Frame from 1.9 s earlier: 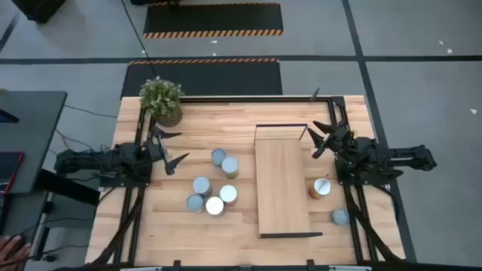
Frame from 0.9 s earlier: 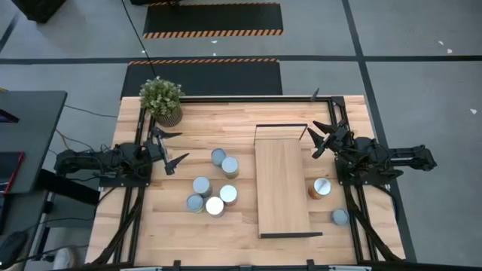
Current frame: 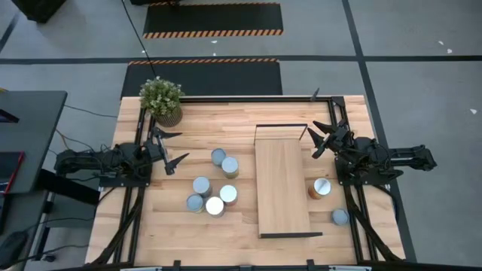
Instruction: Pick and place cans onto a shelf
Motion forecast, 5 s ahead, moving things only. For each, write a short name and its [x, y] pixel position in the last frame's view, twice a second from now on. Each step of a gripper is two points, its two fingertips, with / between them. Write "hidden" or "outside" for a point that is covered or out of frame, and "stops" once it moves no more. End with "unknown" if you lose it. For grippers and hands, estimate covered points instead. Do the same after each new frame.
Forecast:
robot's left gripper: [182, 134]/[189, 153] [182, 134]/[189, 153] [185, 138]/[187, 153] [185, 139]/[186, 152] [187, 145]/[187, 161] [186, 143]/[186, 162] [188, 149]/[186, 168] [190, 141]/[190, 160] [187, 135]/[190, 155] stops
robot's right gripper: [307, 127]/[313, 121] [307, 127]/[313, 121] [307, 127]/[313, 121] [307, 127]/[313, 121] [307, 127]/[313, 121] [310, 126]/[314, 120] [309, 127]/[312, 120] [296, 140]/[299, 132] [299, 160]/[307, 149] [307, 178]/[321, 169] [309, 183]/[324, 176]

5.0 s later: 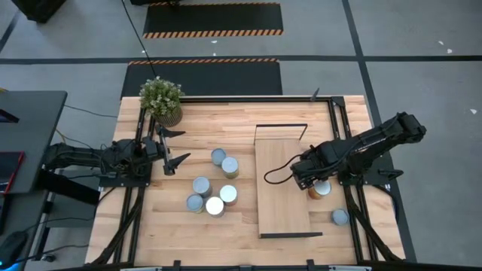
orange-labelled can: [319, 189] [320, 190] [322, 192] [324, 196] [324, 198] [319, 180] [298, 167] [291, 166] [287, 166] hidden [287, 161]
robot's right gripper: [309, 183]/[324, 176] [312, 184]/[327, 176] [314, 192]/[330, 185] [316, 198]/[331, 190] [319, 199]/[331, 192] [315, 180]/[328, 171] [289, 172]/[296, 158] [282, 172]/[288, 155] [283, 170]/[287, 151] [283, 172]/[284, 153] [289, 172]/[294, 154]

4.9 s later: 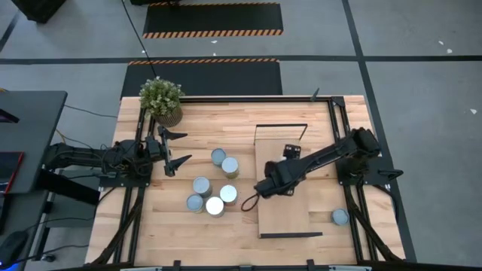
orange-labelled can: [287, 162] [288, 160] [288, 160] [287, 154] hidden hidden hidden hidden [293, 151] stops
robot's right gripper: [288, 174]/[291, 155] [297, 164]/[304, 147] [292, 173]/[299, 157] [296, 157]/[305, 143] [285, 163]/[294, 148] [264, 156]/[270, 141] [276, 153]/[283, 138] [284, 151]/[290, 136] [259, 160]/[264, 144] [255, 190]/[256, 172] [270, 192]/[275, 175]

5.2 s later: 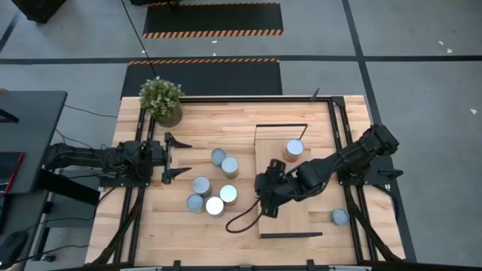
red-orange-labelled can: [228, 196] [228, 196] [228, 196] [228, 196] [228, 196] [228, 196] [226, 196] [224, 195] [231, 188] [237, 187] [244, 188]
robot's right gripper: [257, 196]/[261, 179] [232, 197]/[233, 179] [227, 199]/[226, 179] [228, 196]/[226, 174] [233, 201]/[230, 180] [240, 202]/[236, 182] [232, 204]/[228, 185] [228, 201]/[225, 185] [234, 195]/[232, 177] [240, 196]/[239, 179] [243, 198]/[242, 181]

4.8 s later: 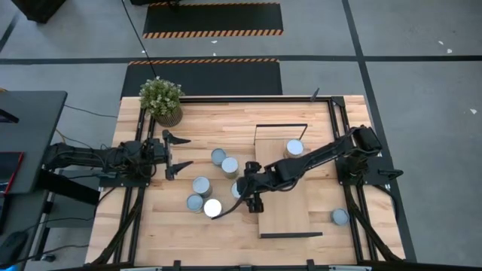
red-orange-labelled can: [240, 191] [251, 183] [283, 178] [294, 173] [296, 170] [297, 168] [294, 168] hidden hidden hidden hidden
robot's right gripper: [242, 199]/[242, 182] [254, 191]/[255, 173] [282, 185]/[288, 168] [293, 180]/[301, 165] [297, 180]/[307, 163] [298, 177]/[308, 161] [294, 171]/[305, 155] [275, 175]/[283, 156] [283, 172]/[289, 154] [287, 169]/[293, 151] [256, 174]/[263, 154]

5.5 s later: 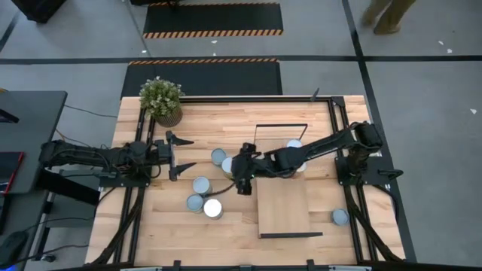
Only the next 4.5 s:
robot's left gripper: [194, 143]/[197, 163] [194, 142]/[197, 162] [184, 128]/[193, 144] stops
robot's right gripper: [231, 178]/[234, 158] [217, 165]/[220, 145] [207, 162]/[210, 143] [215, 163]/[219, 146] [217, 164]/[221, 146] [216, 161]/[219, 147] [225, 144]/[229, 128] [253, 154]/[258, 138] [262, 161]/[267, 146] [262, 156]/[270, 142]

